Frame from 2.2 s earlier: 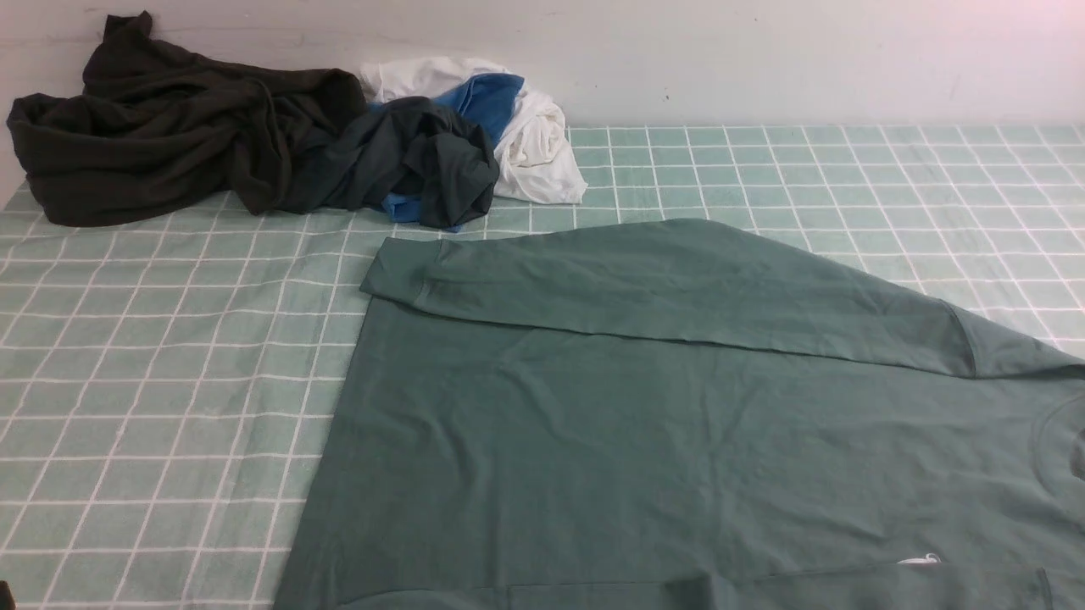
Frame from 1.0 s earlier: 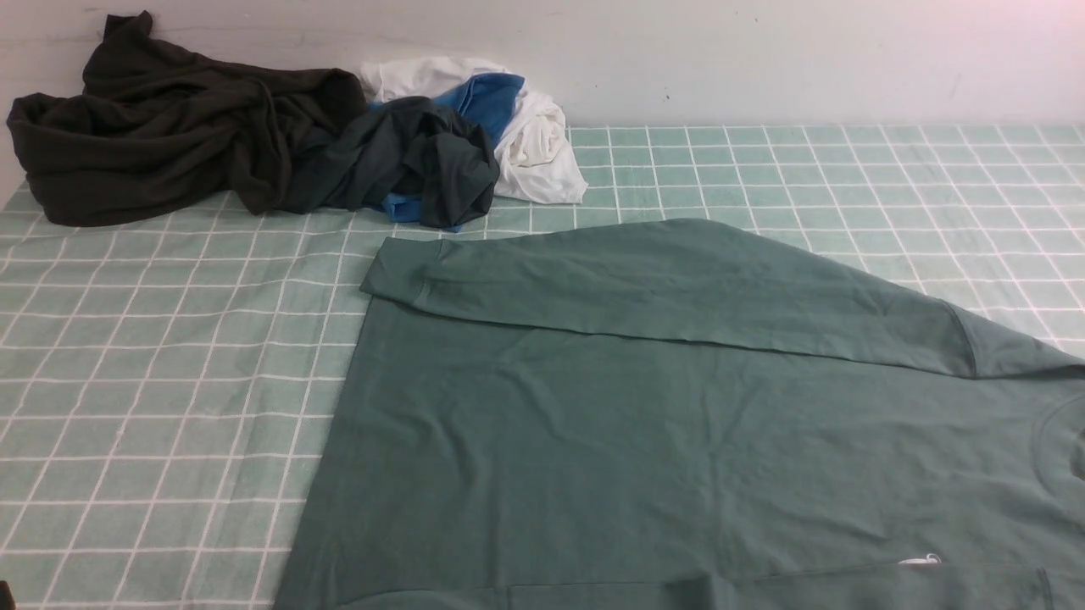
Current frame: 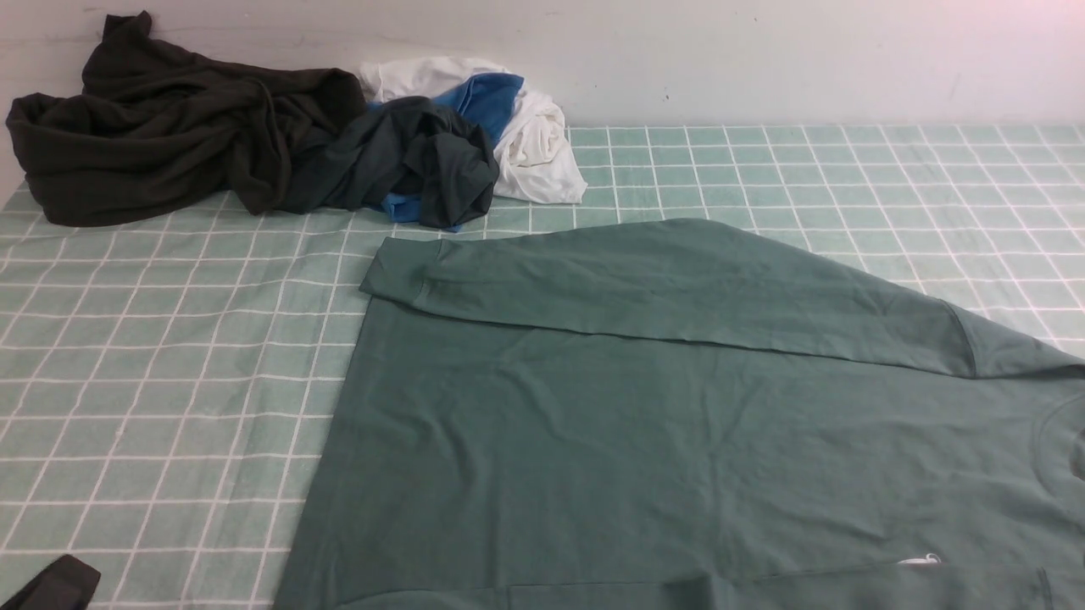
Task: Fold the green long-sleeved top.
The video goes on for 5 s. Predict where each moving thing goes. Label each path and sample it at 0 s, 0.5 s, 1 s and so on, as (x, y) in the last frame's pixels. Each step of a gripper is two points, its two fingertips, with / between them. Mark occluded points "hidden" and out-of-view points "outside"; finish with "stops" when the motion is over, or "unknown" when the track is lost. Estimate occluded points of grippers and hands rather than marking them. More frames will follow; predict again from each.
robot's left gripper: (74, 574)/(74, 574) (57, 465)/(57, 465) outside (328, 596)/outside (338, 549)/(380, 599) (360, 556)/(361, 558) (339, 495)/(343, 500) (334, 558)/(366, 601) (357, 557)/(358, 558) (369, 491)/(370, 492) (371, 493)/(372, 494)
robot's right gripper: outside outside (955, 605)/(955, 605) (970, 606)/(970, 606) (965, 588)/(965, 588) (966, 587)/(966, 587) (989, 569)/(989, 569) (985, 550)/(985, 550) (1009, 584)/(1035, 578) outside (1023, 579)/(1080, 589)

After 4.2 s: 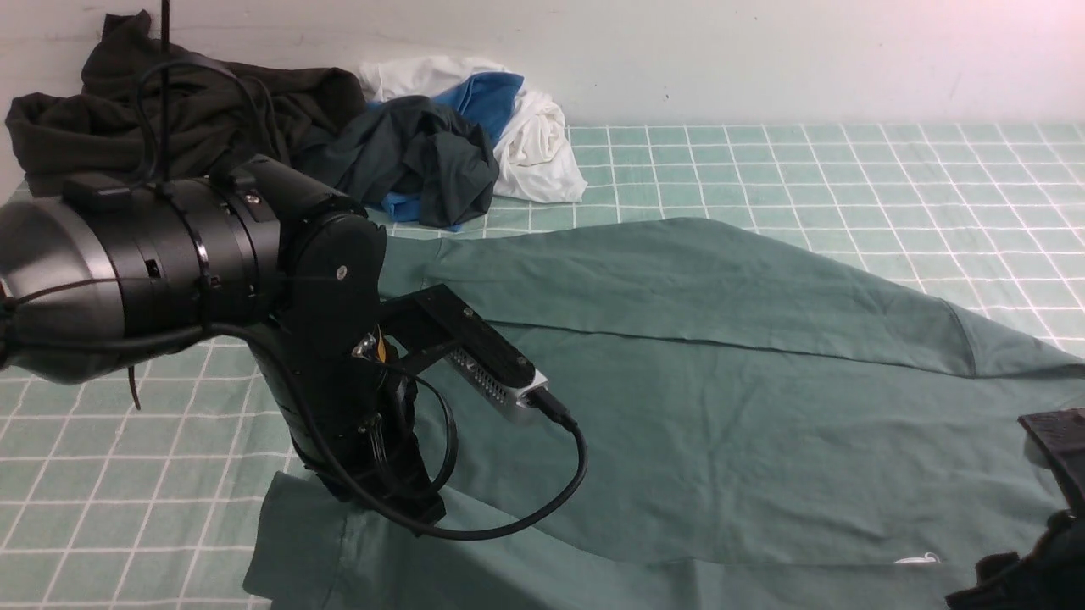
robot's left gripper: (371, 490)/(372, 492) (369, 491)/(370, 492) (372, 493)/(373, 495) (414, 346)/(415, 347) (421, 285)/(462, 320) (341, 253)/(395, 264) (374, 277)/(388, 279) (371, 216)/(373, 216) (305, 412)/(312, 413) (266, 601)/outside outside
robot's right gripper: outside (1012, 589)/outside (1046, 588)/(1061, 591) outside outside (1079, 360)/outside (1060, 373)/outside (1055, 379)/outside (1072, 353)/outside (968, 446)/(1033, 423) (985, 554)/(1042, 515)

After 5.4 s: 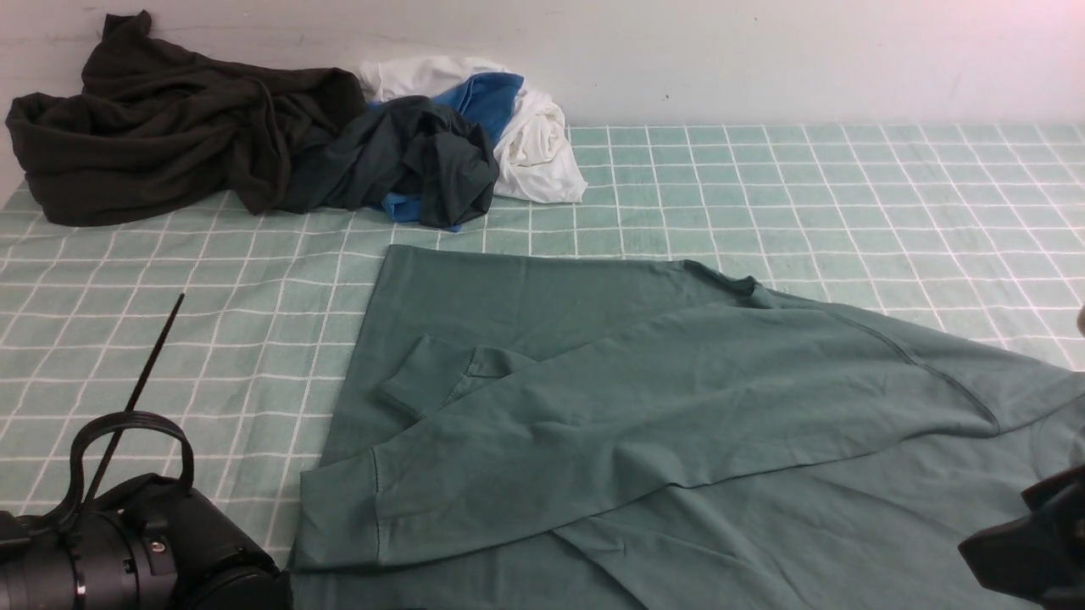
green long-sleeved top: (688, 457) (688, 457) (681, 462) (676, 464) (674, 462) (662, 425) (665, 367) (690, 352) stops
robot's left gripper: outside outside outside outside outside (250, 433)/(251, 434) (338, 213)/(339, 213) (336, 201)/(346, 208) (348, 271)/(372, 290) (356, 280)/(370, 292) (361, 219)/(361, 219)
robot's right gripper: (987, 555)/(1043, 514) (1002, 567)/(1049, 513) outside outside outside (964, 420)/(965, 416) (859, 256)/(860, 253) (850, 252)/(874, 236) (877, 242)/(920, 221) (879, 250)/(923, 230) (881, 253)/(924, 233)

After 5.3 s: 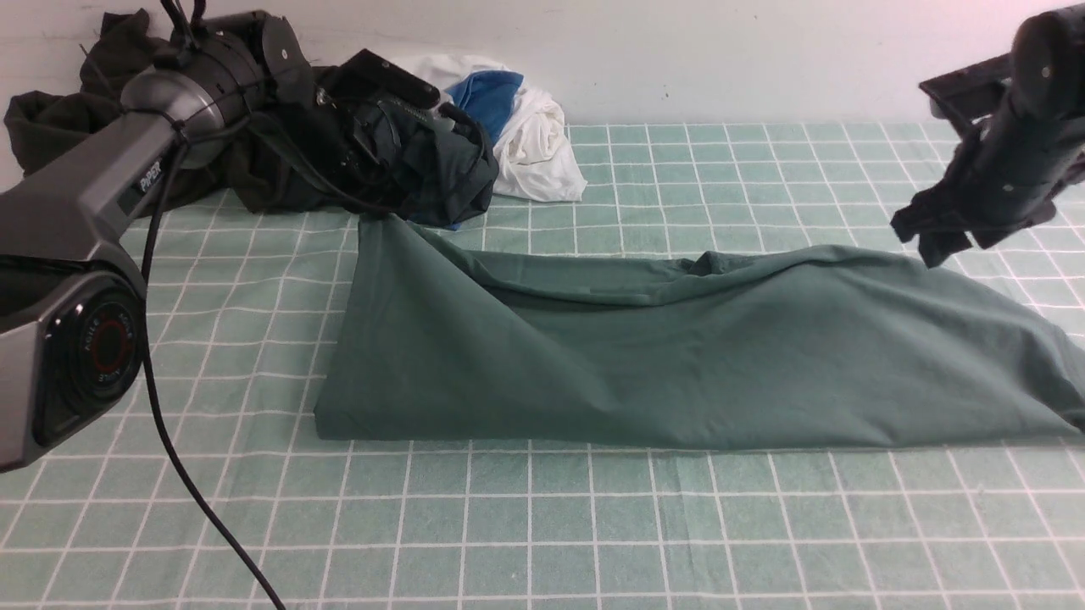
green long-sleeved top: (687, 349) (688, 350) (688, 351) (721, 343) (697, 329) (618, 352) stops
robot's left gripper: (383, 207)/(383, 207) (351, 218)/(382, 234) (358, 246)/(383, 255) (340, 187)/(340, 187) (246, 32)/(246, 32) outside (2, 126)/(2, 126) outside outside stops
robot's right gripper: (933, 258)/(981, 245) (1054, 348)/outside (1075, 413)/outside outside (824, 34)/(832, 31) (440, 263)/(469, 250) outside (908, 74)/(909, 74) outside outside outside

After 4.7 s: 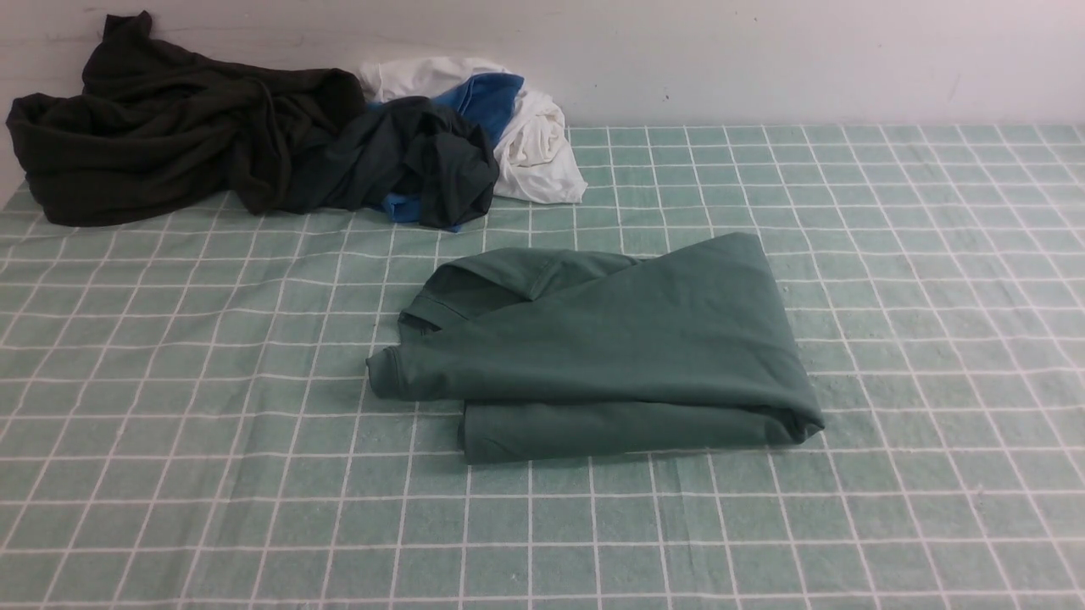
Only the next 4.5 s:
robot's left gripper: outside outside outside outside outside outside (27, 605)/(27, 605) stops

